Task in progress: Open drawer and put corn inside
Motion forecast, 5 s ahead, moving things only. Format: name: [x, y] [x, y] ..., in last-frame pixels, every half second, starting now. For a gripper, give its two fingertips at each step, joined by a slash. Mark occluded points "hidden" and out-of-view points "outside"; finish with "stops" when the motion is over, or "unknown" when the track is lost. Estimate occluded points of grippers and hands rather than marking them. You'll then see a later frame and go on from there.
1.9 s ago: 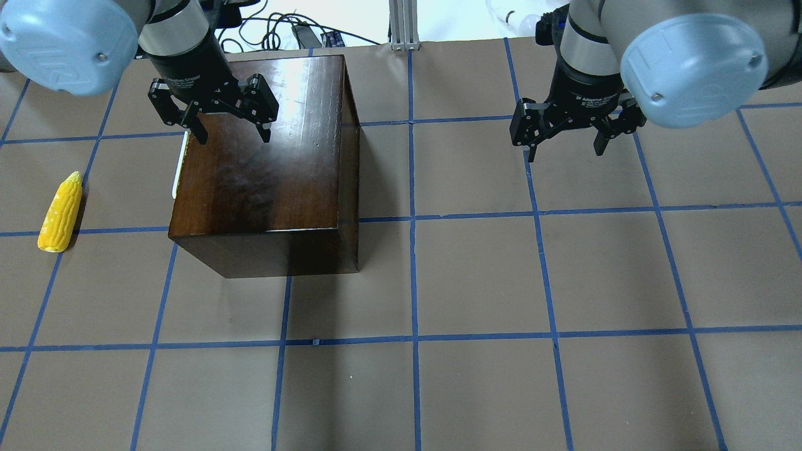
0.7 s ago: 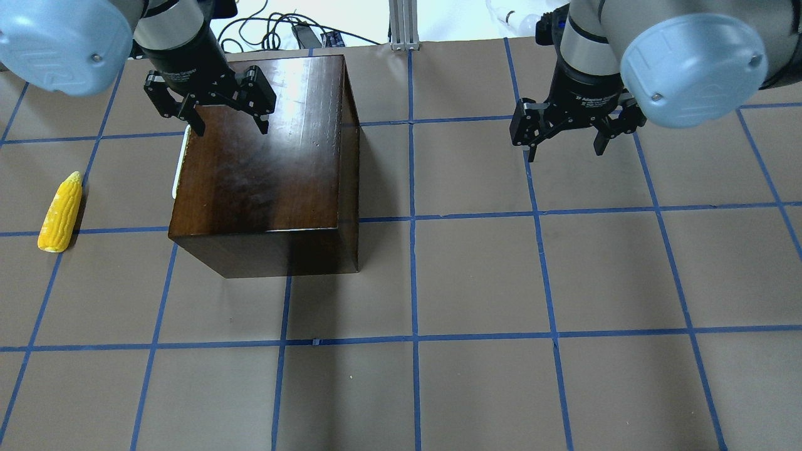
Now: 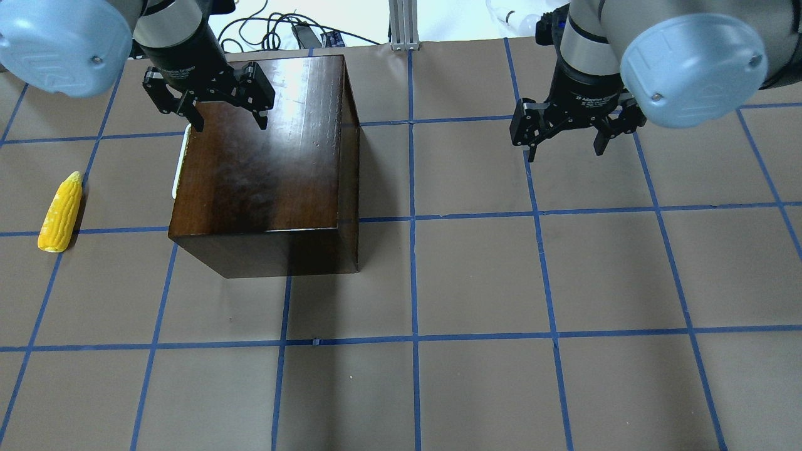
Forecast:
robot's left gripper: [205, 128]/[263, 125] [199, 120]/[257, 117] [135, 104]/[193, 93] [72, 114]/[122, 104] [82, 140]/[124, 132] [121, 154]/[158, 145] [144, 167]/[178, 157] [157, 174]/[189, 163] [162, 180]/[194, 169] [160, 178]/[192, 168] [155, 178]/[186, 167]

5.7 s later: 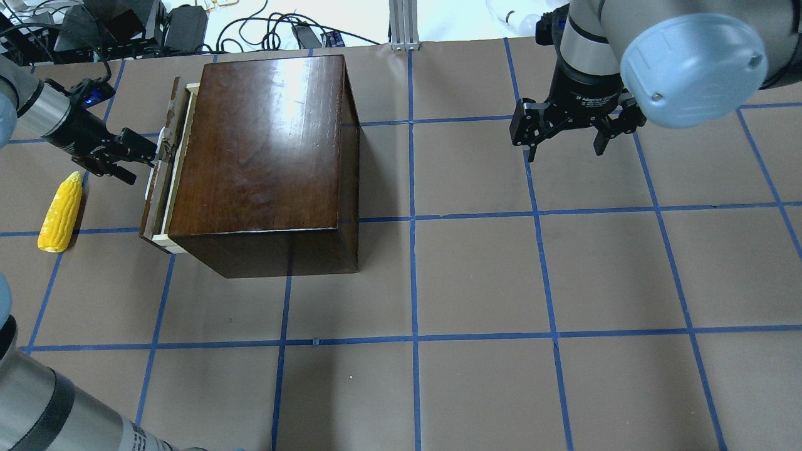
wooden drawer with white handle: [211, 167] [198, 168] [186, 168] [172, 169] [161, 170] stops
robot's left gripper: [137, 181]/[168, 172] [126, 184]/[157, 175] [114, 184]/[145, 176] [100, 179]/[131, 175] [88, 179]/[118, 175] [60, 169]/[93, 166] [15, 167]/[53, 164] [19, 188]/[60, 182] [39, 204]/[79, 198] [47, 210]/[86, 203] [45, 216]/[79, 211]

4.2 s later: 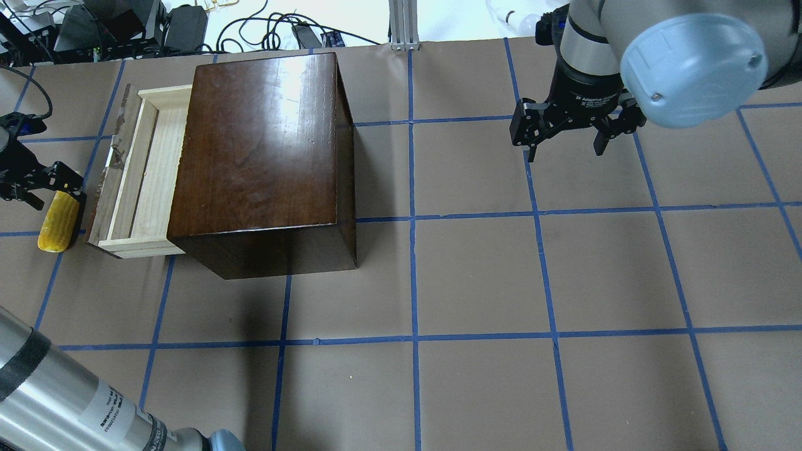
yellow corn cob: [60, 213] [60, 213] [57, 214] [42, 194] [27, 167] [47, 131] [73, 104] [129, 127] [144, 132] [159, 138] [167, 144]
robot's left gripper: [44, 207]/[83, 201] [47, 210]/[87, 204] [48, 217]/[72, 214] [41, 207]/[59, 205] [19, 165]/[35, 165] [20, 119]/[33, 120] [69, 103]/[83, 103] [126, 130]/[139, 128] [148, 144]/[159, 141] [161, 146]/[171, 143] [149, 144]/[181, 135]

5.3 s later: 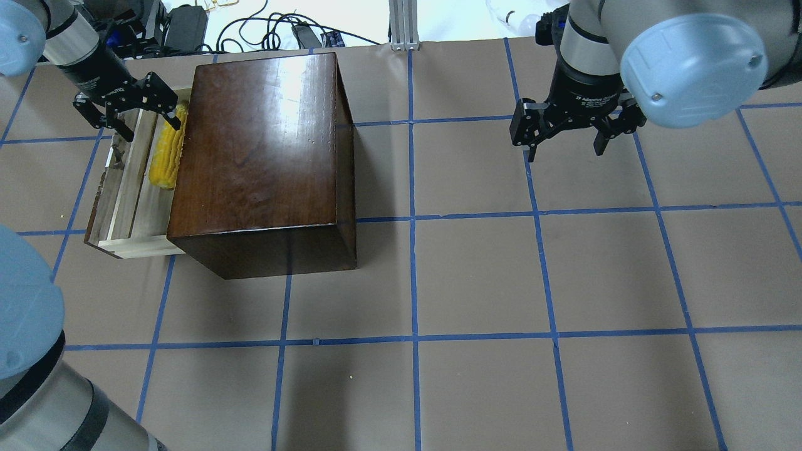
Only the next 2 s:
robot's left gripper: [134, 138]/[177, 127] [111, 115]/[160, 107] [157, 80]/[210, 79] [212, 110]/[267, 110] [213, 128]/[269, 127]

